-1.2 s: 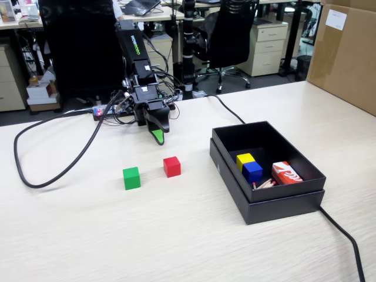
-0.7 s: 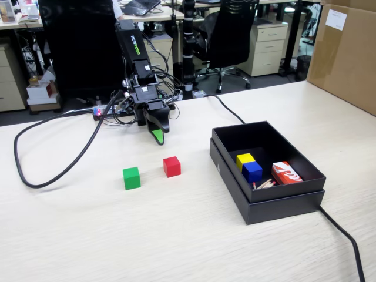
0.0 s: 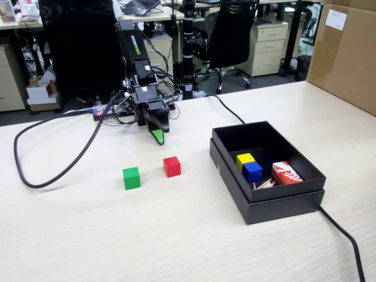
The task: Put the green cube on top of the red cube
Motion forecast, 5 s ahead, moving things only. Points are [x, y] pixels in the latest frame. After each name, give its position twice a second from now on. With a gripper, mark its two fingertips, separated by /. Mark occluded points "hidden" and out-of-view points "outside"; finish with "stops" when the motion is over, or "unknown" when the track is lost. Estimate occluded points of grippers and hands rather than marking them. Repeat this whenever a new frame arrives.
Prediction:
green cube: [132, 178] [132, 178] [132, 178] [132, 178] [132, 178] [132, 178] [132, 178] [132, 178] [133, 172] [138, 158] [155, 143]
black robot gripper: [166, 131]/[162, 144] [166, 131]/[162, 144] [166, 131]/[162, 144] [162, 129]/[157, 138] [154, 125]/[150, 129] [128, 149]/[129, 145] [131, 177]/[131, 166] [131, 190]/[131, 176] [132, 186]/[132, 172] [136, 170]/[136, 157] [153, 155]/[153, 143]

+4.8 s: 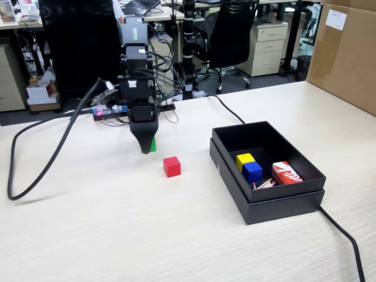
green cube: [147, 142] [167, 146] [171, 150] [171, 151] [171, 154] stops
black robot gripper: [146, 153]/[145, 141] [165, 157]/[164, 146] [169, 162]/[167, 149] [169, 162]/[167, 150] [170, 165]/[168, 153] [172, 163]/[169, 151] [167, 139]/[164, 134] [158, 127]/[156, 129] [157, 134]/[156, 138] [160, 133]/[157, 143] [161, 132]/[157, 144]

